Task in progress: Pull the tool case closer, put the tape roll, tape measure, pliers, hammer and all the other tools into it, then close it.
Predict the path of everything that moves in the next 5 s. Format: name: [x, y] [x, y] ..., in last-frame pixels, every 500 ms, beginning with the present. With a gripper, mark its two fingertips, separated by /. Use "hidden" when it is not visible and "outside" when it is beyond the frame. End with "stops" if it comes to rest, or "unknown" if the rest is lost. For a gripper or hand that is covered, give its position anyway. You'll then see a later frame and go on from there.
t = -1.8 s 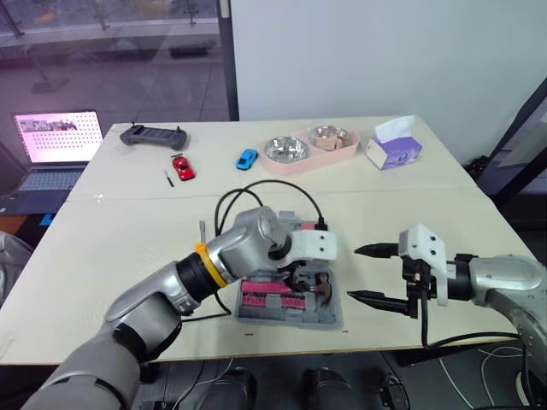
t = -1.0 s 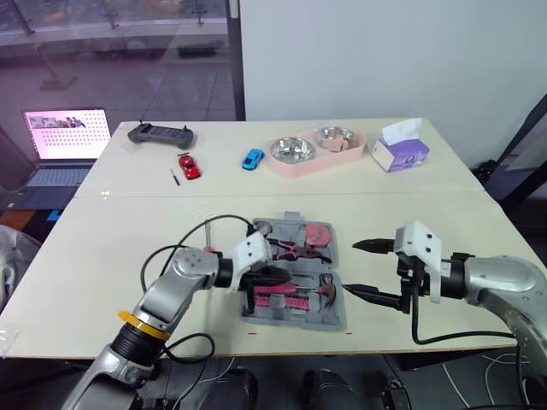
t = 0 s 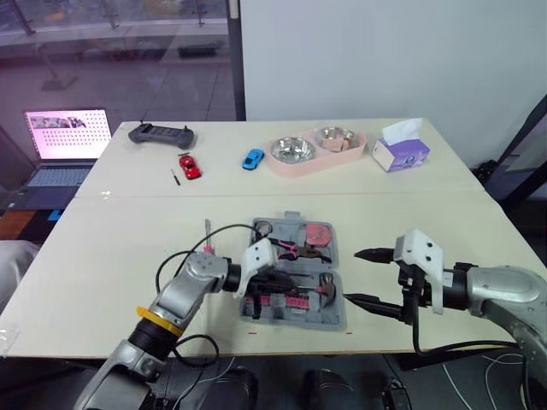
left gripper: [296, 282]/[296, 285] [294, 279]/[294, 283] [291, 280]/[291, 284] [292, 282]/[292, 285] [293, 283]/[293, 287] [223, 281]/[231, 292] [135, 278]/[152, 298] [70, 272]/[95, 300] [97, 263]/[123, 287] [128, 265]/[155, 281] [178, 261]/[204, 266]
right gripper: [354, 255]/[343, 295] [352, 255]/[342, 296] [355, 255]/[344, 296] [356, 256]/[345, 297] [358, 257]/[346, 297] [399, 263]/[383, 298] [451, 270]/[428, 298] [489, 273]/[461, 296] [460, 256]/[432, 279] [396, 239]/[378, 270] [351, 244]/[344, 285]

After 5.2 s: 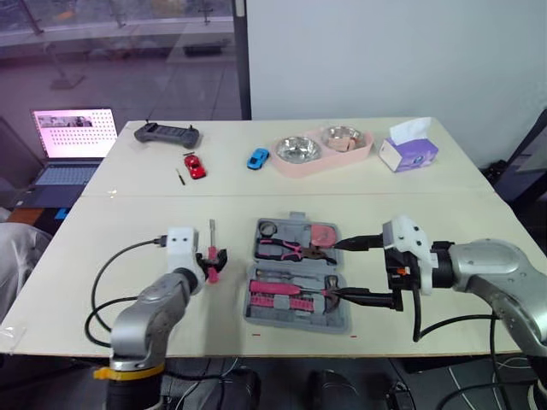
pink-handled screwdriver: [213, 252] [215, 251] [216, 251] [207, 234] [215, 243] [250, 286] [281, 302] [290, 309] [295, 314] stops
left gripper: [198, 259]/[224, 261] [203, 258]/[227, 259] [212, 258]/[222, 259] [202, 238]/[212, 241] [211, 243]/[219, 249] [248, 281]/[252, 290] [277, 298]/[280, 307] [285, 305]/[287, 314] [289, 309]/[291, 318] [290, 309]/[293, 318] [295, 307]/[298, 322]
right gripper: [333, 246]/[331, 291] [336, 244]/[332, 290] [338, 243]/[333, 287] [341, 245]/[337, 289] [352, 249]/[345, 290] [366, 255]/[356, 296] [358, 262]/[353, 307] [359, 267]/[354, 313] [359, 271]/[354, 317] stops

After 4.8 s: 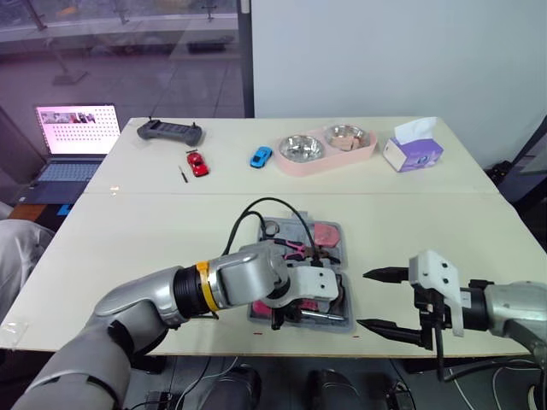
gray tool case: [300, 275] [300, 275] [300, 275] [300, 275] [300, 275] [300, 275] [300, 275] [300, 275] [296, 276] [294, 282] [293, 290]
pink-handled screwdriver: [297, 313] [297, 315] [297, 316] [297, 317] [297, 317] [297, 317] [297, 317] [297, 317] [294, 318] [293, 327] [292, 337]
clear tester screwdriver: hidden hidden hidden [288, 275] [288, 275] [288, 275] [288, 275] [288, 275] [285, 276] [282, 283] [280, 292]
pink-handled hammer: [297, 290] [297, 290] [297, 290] [297, 290] [297, 290] [297, 290] [297, 290] [297, 290] [294, 291] [292, 299] [290, 308]
pink and black pliers: [297, 252] [297, 252] [297, 252] [297, 252] [297, 252] [297, 252] [297, 252] [297, 252] [294, 253] [290, 259] [288, 266]
pink tape measure: [327, 235] [324, 235] [324, 235] [324, 235] [324, 235] [324, 235] [324, 235] [324, 235] [321, 237] [317, 241] [315, 247]
black tape roll: [271, 228] [269, 229] [268, 229] [268, 229] [268, 229] [268, 229] [268, 229] [268, 229] [266, 230] [260, 236] [257, 243]
left gripper: [292, 308]/[295, 318] [298, 305]/[303, 328] [292, 300]/[295, 315] [286, 298]/[286, 302] [291, 307]/[291, 310] [281, 295]/[281, 299] [267, 279]/[267, 283] [253, 263]/[253, 266] [256, 262]/[256, 264] [253, 270]/[253, 273] [251, 278]/[251, 281]
right gripper: [362, 275]/[356, 320] [361, 274]/[355, 319] [362, 267]/[354, 312] [363, 261]/[354, 305] [364, 261]/[355, 303] [359, 264]/[353, 296] [353, 269]/[350, 287] [346, 273]/[347, 278] [335, 268]/[336, 271] [331, 273]/[332, 276] [330, 280]/[331, 283]

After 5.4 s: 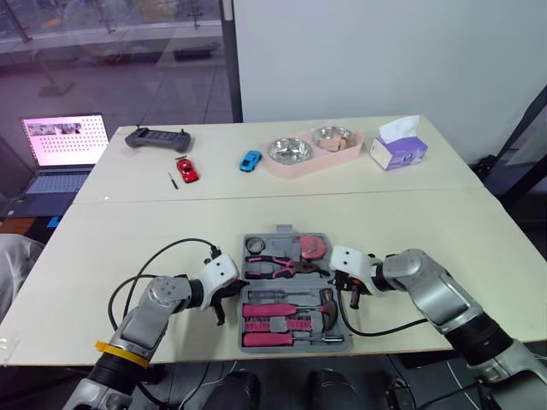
left gripper: [250, 282]/[250, 284] [234, 286]/[234, 290] [229, 287]/[229, 290] [261, 325]/[261, 330] [268, 321]/[268, 325] [272, 323]/[272, 326] [272, 320]/[272, 324] [271, 317]/[271, 321] [269, 316]/[269, 320] stops
right gripper: [329, 280]/[330, 284] [336, 278]/[336, 282] [356, 259]/[356, 262] [355, 267]/[355, 271] [356, 266]/[356, 270] [326, 244]/[326, 248] [314, 240]/[316, 244] [307, 241]/[309, 245] [306, 239]/[310, 243] [309, 236]/[315, 238] [311, 234]/[317, 229]

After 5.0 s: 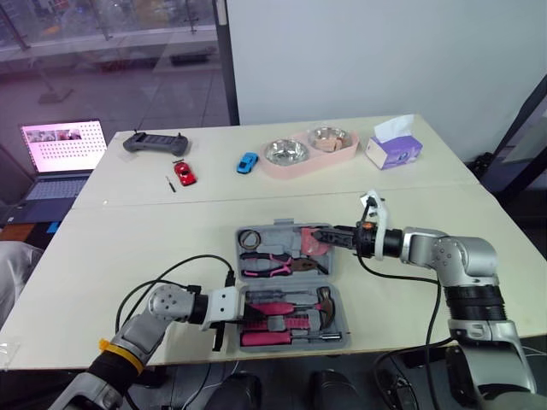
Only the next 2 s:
gray tool case: [289, 288] [285, 284] [285, 286] [288, 298] [292, 310]
left gripper: [267, 315]/[267, 319] [255, 299]/[255, 302] [220, 290]/[220, 294] [208, 287]/[208, 290] [196, 283]/[196, 286]
right gripper: [311, 234]/[317, 229] [309, 233]/[324, 225] [308, 235]/[328, 224] [348, 244]/[358, 257] [388, 254]/[387, 290]

